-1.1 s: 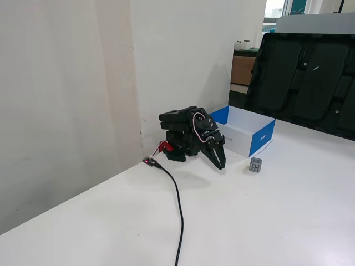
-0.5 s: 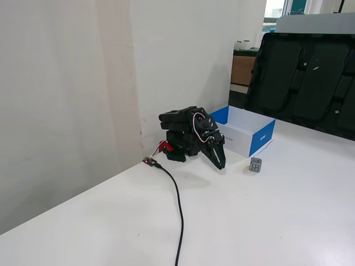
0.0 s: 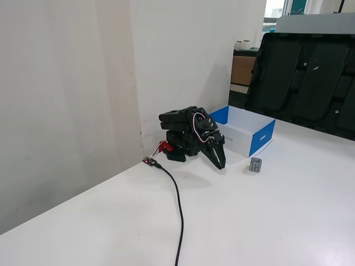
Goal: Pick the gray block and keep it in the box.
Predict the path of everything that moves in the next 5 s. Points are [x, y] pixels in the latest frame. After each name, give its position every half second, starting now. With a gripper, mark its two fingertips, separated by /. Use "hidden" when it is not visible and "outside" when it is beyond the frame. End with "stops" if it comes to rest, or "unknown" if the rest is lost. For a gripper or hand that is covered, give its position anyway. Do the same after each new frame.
gripper: [223, 168]/[223, 168] [223, 168]/[223, 168] [223, 168]/[223, 168] [226, 165]/[226, 165] [235, 152]/[235, 152] [238, 146]/[238, 146] [242, 145]/[242, 145] [247, 148]/[252, 147] [247, 156]/[264, 158] [247, 162]/[262, 165] [249, 165]/[257, 167]

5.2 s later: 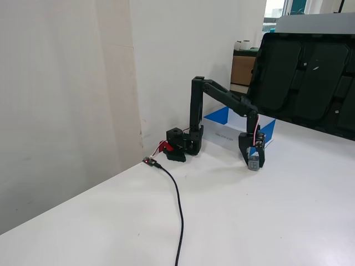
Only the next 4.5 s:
gray block: [254, 163] [263, 144] [257, 132] [247, 123] [238, 127] [237, 129] hidden [237, 129] stops
gripper: [249, 165]/[257, 166] [258, 149]/[266, 150] [256, 121]/[264, 119] [239, 113]/[246, 111] [239, 115]/[250, 111] [250, 128]/[250, 128] [241, 148]/[241, 148] [230, 165]/[230, 165] [227, 166]/[227, 166] [226, 167]/[226, 167]

